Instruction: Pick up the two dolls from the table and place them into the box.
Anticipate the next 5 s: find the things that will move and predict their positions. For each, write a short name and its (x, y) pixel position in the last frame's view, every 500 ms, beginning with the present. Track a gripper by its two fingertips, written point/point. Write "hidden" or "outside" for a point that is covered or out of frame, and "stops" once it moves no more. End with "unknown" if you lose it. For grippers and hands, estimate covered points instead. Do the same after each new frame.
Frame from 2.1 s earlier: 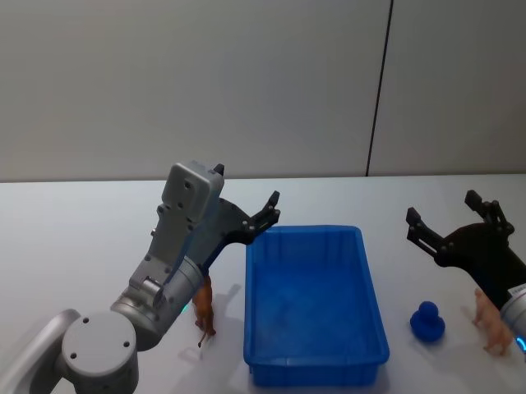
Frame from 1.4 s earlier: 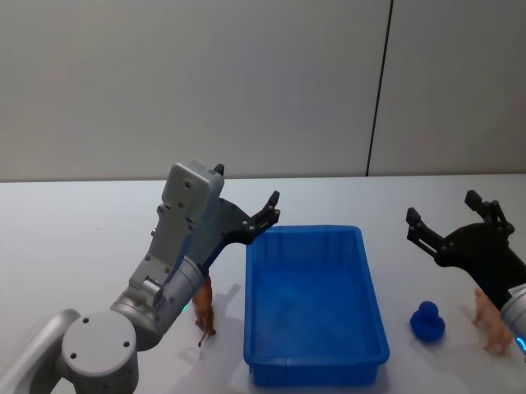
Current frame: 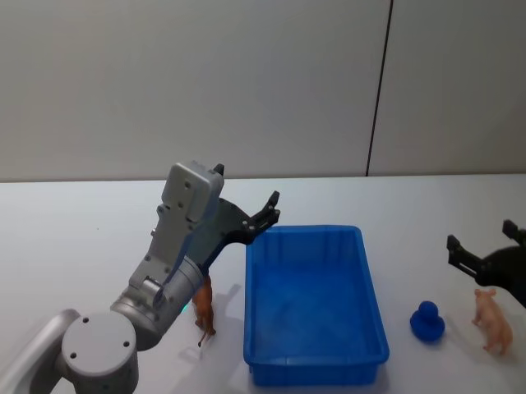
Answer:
pink toy pig: (492, 321) (492, 321) (492, 321) (492, 321) (492, 321) (490, 306) (488, 288) (467, 266) (418, 240) (370, 231) (327, 291)
robot's right gripper: (450, 243)/(503, 228) (467, 278)/(519, 265) (481, 311)/outside (475, 331)/outside (468, 338)/(513, 329) (472, 333)/(496, 329) (474, 314)/(493, 309) (461, 270)/(480, 264) (416, 239)/(434, 230) (358, 242)/(374, 230) (327, 262)/(347, 246)

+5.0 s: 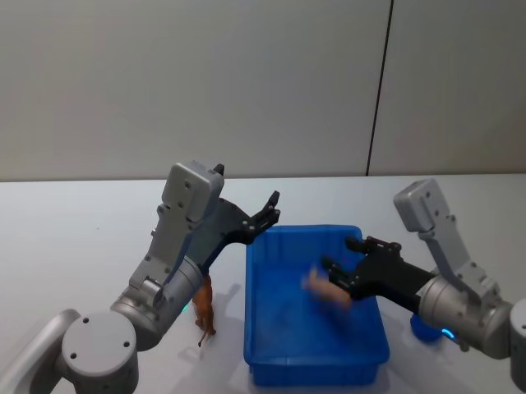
pink toy pig: (327, 291) (327, 295) (328, 299) stops
blue rubber duck: (427, 323) (427, 323) (427, 323) (427, 323) (427, 323) (427, 323) (427, 320) (427, 315) (410, 295) (382, 265) (351, 245)
robot's right gripper: (327, 262)/(347, 246) (310, 268)/(345, 239) (339, 258)/(380, 232) (382, 272)/(426, 250) (405, 296)/(448, 276) (414, 320)/(456, 301) (411, 328)/(448, 312) (415, 325)/(435, 316) (417, 299)/(433, 291) (393, 253)/(405, 246) (343, 251)/(352, 245)

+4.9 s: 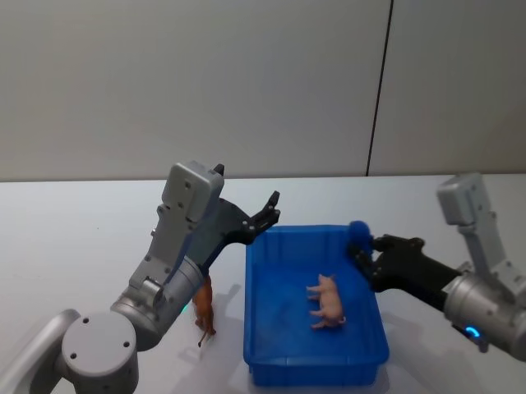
blue rubber duck: (359, 241) (319, 261) (289, 277) (303, 273) (308, 272) stops
robot's left gripper: (221, 166)/(273, 192) (221, 166)/(273, 192) (221, 166)/(273, 192) (221, 166)/(273, 192) (221, 167)/(273, 193) (199, 177)/(252, 201) (163, 213)/(218, 231) (156, 250)/(210, 263) (162, 269)/(213, 281) (172, 282)/(221, 295) (177, 293)/(226, 305)
robot's right gripper: (350, 249)/(359, 242) (317, 264)/(335, 250) (308, 264)/(343, 237) (344, 249)/(385, 223) (383, 246)/(426, 224) (397, 245)/(441, 224) (401, 245)/(445, 224) stops

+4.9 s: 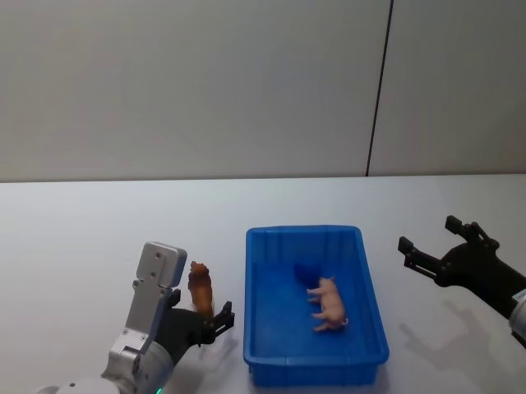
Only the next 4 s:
blue rubber duck: (308, 272) (308, 272) (308, 272) (308, 272) (308, 272) (308, 272) (314, 270) (329, 267) (338, 265)
brown toy lion: (202, 299) (202, 297) (202, 295) (202, 289) (203, 260) (225, 222) (256, 225) (282, 285) (298, 322)
robot's left gripper: (178, 290)/(226, 303) (176, 300)/(224, 313) (184, 298)/(214, 306) (191, 296)/(206, 300) (189, 268)/(205, 273) (208, 221)/(224, 229) (259, 199)/(274, 208) (287, 203)/(306, 217) (282, 199)/(322, 226)

